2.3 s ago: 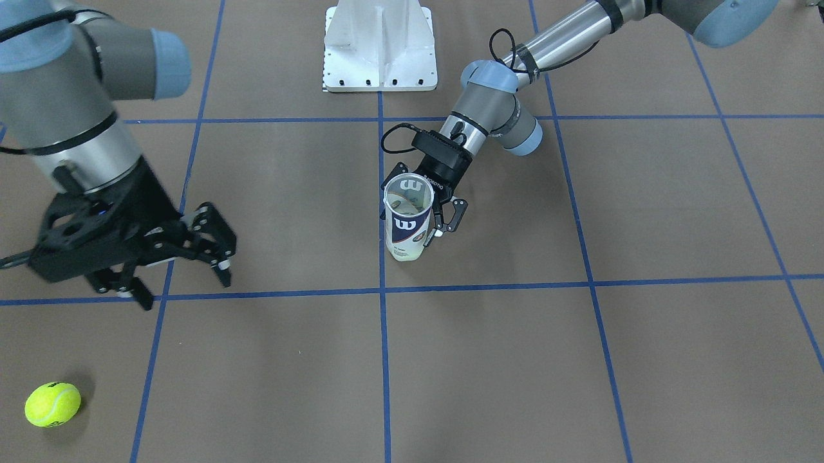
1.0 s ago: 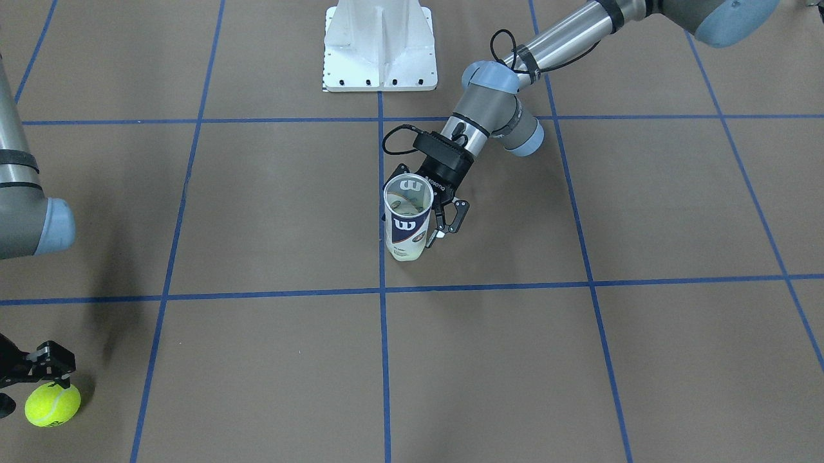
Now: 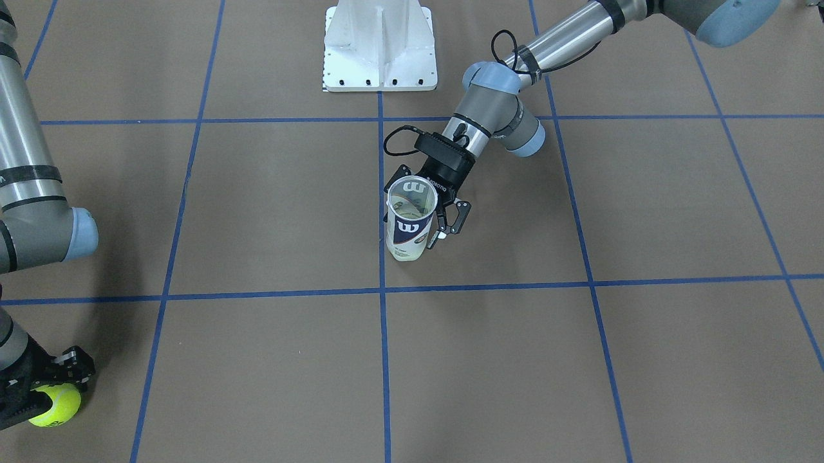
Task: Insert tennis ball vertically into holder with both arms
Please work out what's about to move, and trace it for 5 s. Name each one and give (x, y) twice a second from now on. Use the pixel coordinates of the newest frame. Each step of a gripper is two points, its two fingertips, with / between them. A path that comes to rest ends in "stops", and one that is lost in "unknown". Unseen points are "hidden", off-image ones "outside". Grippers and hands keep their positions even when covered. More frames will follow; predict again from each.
yellow tennis ball: (53, 404) (54, 417) (87, 406) (200, 332) (314, 257) (368, 225) (386, 204) (405, 183) (407, 189) (407, 202) (406, 215)
robot's right gripper: (84, 386)/(25, 409) (81, 402)/(35, 420) (108, 400)/(58, 420) (223, 319)/(175, 335) (339, 251)/(294, 266) (396, 220)/(352, 235) (418, 193)/(377, 209) (428, 176)/(390, 191) (431, 172)/(393, 186) (437, 168)/(384, 185) (435, 165)/(380, 183)

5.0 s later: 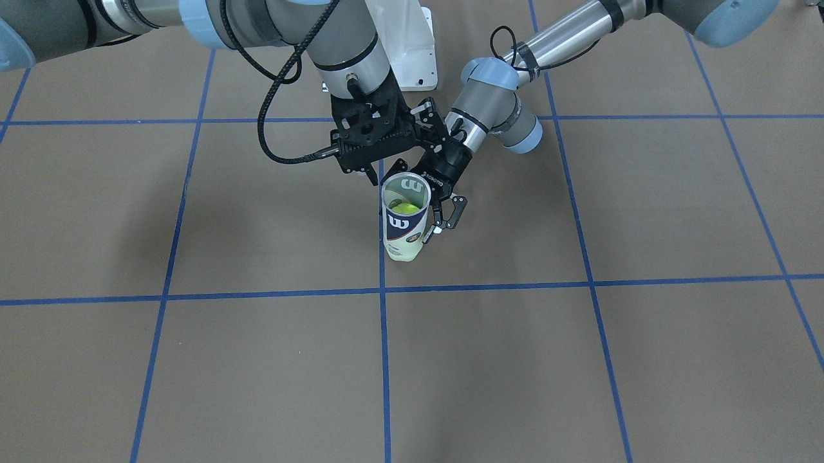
robot's left gripper: (421, 241)/(382, 215) (422, 232)/(383, 206) (445, 226)/(405, 200) (465, 198)/(428, 172) (517, 164)/(479, 140) (622, 194)/(574, 177) (762, 248)/(704, 237) outside/(796, 244) outside outside outside
robot's right gripper: (434, 166)/(379, 183) (414, 173)/(356, 190) (376, 180)/(315, 197) (329, 194)/(267, 209) (205, 233)/(142, 250) (46, 260)/outside outside outside outside outside outside

